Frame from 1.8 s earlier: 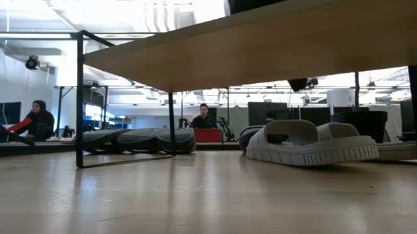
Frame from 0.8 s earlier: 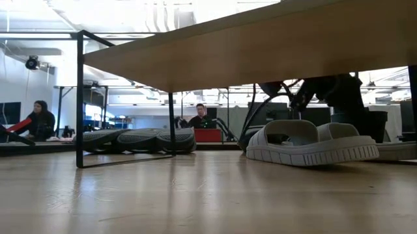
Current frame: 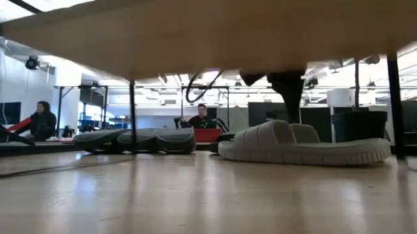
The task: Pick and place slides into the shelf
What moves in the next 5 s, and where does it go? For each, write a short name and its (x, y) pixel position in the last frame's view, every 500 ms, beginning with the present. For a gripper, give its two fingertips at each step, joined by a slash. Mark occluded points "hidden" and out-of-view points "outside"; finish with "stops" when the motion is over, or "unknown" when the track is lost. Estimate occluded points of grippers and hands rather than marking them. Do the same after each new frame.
wooden shelf with black metal legs: (205, 55) (205, 58) (205, 58) (205, 58) (205, 60) (230, 72) (233, 81) (235, 84) (241, 86) stops
beige slide: (300, 148) (300, 148) (300, 148) (300, 148) (300, 148) (285, 147) (280, 146) stops
beige slide: (317, 144) (317, 144) (317, 144) (317, 144) (317, 144) (313, 143) (307, 143) stops
robot's right gripper: (292, 120)/(292, 120) (293, 72)/(294, 73) outside outside outside (365, 43)/(365, 46) (344, 66)/(345, 66) (347, 59)/(349, 60) (351, 63)/(354, 63) (336, 15)/(346, 27) (278, 106)/(308, 113)

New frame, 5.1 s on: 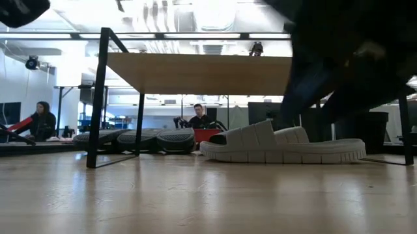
wooden shelf with black metal legs: (241, 86) (241, 86) (240, 90) (238, 91) (238, 92) stops
beige slide: (280, 146) (280, 148) (282, 148) (286, 147) (293, 123) (280, 133) (229, 152) (203, 153) (205, 152) (199, 148) (199, 148)
beige slide: (304, 143) (304, 143) (296, 143) (292, 143) (292, 143) (292, 143) (292, 143) (292, 143) (292, 143) (287, 143) (287, 143)
robot's left gripper: (7, 4)/(3, 1) (9, 36)/(6, 35) (6, 37)/(3, 35) (7, 40)/(3, 39) (8, 50)/(5, 49) (6, 52)/(3, 50) outside (1, 41)/outside (1, 41)/outside (10, 38)/(7, 36) (14, 41)/(11, 39)
robot's right gripper: (280, 119)/(310, 124) (259, 130)/(285, 127) (246, 130)/(269, 126) (248, 135)/(256, 133) (241, 120)/(241, 120) (202, 124)/(203, 124) (156, 102)/(182, 110) (207, 96)/(225, 98) (194, 143)/(197, 143) (184, 117)/(188, 117) (172, 124)/(178, 126)

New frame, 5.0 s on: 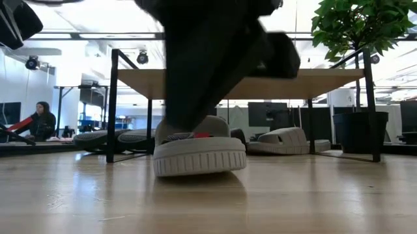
wooden shelf with black metal legs: (237, 95) (237, 95) (237, 95) (232, 82) (230, 84) (231, 87) stops
robot's left gripper: (14, 41)/(11, 39) (11, 42)/(8, 40) (11, 42)/(8, 40) (12, 42)/(9, 40) (11, 43)/(8, 41) (12, 44)/(9, 42) (14, 45)/(12, 43) (74, 38)/(74, 37) (68, 83)/(69, 82) (65, 90)/(70, 83) (57, 93)/(61, 86)
robot's right gripper: (172, 124)/(178, 126) (172, 169)/(176, 169) (171, 155)/(174, 154) (156, 93)/(160, 94) (166, 148)/(170, 148) (132, 93)/(138, 97) outside (218, 58)/(220, 59) (228, 99)/(230, 100) (229, 116)/(238, 119) (229, 130)/(239, 133)

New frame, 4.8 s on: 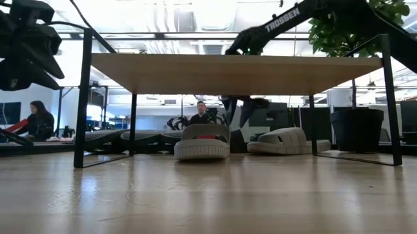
black slide: (231, 142) (231, 142) (231, 142) (230, 128) (233, 89) (229, 56) (221, 38) (214, 17) (248, 10) (269, 28) (279, 45)
robot's left gripper: (57, 93)/(61, 86) (57, 94)/(60, 87) (56, 94)/(60, 88) (58, 94)/(61, 87) (60, 94)/(63, 88) (62, 94)/(66, 89) (64, 89)/(65, 84) (64, 87)/(65, 82) (63, 87)/(65, 82) (60, 88)/(60, 82) (59, 88)/(59, 83)
robot's right gripper: (229, 125)/(239, 127) (227, 130)/(236, 133) (227, 130)/(229, 131) (226, 117)/(226, 117) (225, 74)/(225, 74) (218, 48)/(218, 48) (207, 27)/(207, 27) outside outside (244, 20)/(245, 20) (246, 35)/(257, 40)

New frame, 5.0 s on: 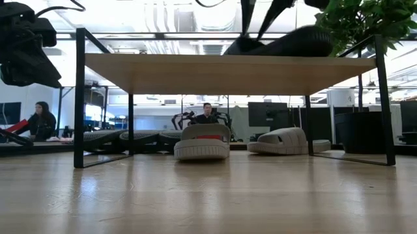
wooden shelf with black metal legs: (227, 87) (227, 87) (227, 87) (227, 87) (236, 88) (245, 88) (247, 88) stops
black slide: (279, 45) (279, 45) (279, 45) (279, 45) (289, 47) (300, 48) (305, 49) (309, 49) (309, 49) (313, 49) (332, 48)
robot's right gripper: (246, 35)/(257, 40) (243, 0)/(257, 9) (206, 31)/(206, 31) (221, 49)/(221, 50) (227, 56)/(227, 57) (245, 65)/(245, 65) (249, 65)/(249, 65) (260, 63)/(260, 63) (243, 59)/(243, 59) (261, 73)/(261, 73) (277, 80)/(277, 80)

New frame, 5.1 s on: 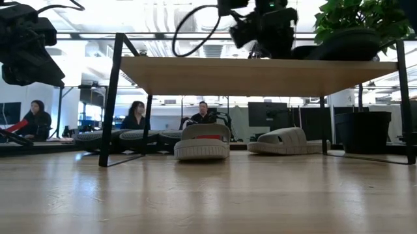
black slide: (336, 48) (345, 47) stops
robot's left gripper: (63, 87)/(63, 81) (63, 87)/(63, 81) (63, 87)/(63, 81) (64, 87)/(65, 82) (56, 91)/(57, 85) stops
robot's right gripper: (282, 82)/(282, 82) (282, 65)/(282, 65) (237, 73)/(239, 74) (218, 78)/(226, 80) (238, 106)/(248, 106) (247, 131)/(257, 129) (264, 135)/(274, 133) (264, 134)/(275, 133) (266, 135)/(278, 135) (274, 137)/(278, 138) (266, 136)/(266, 136)

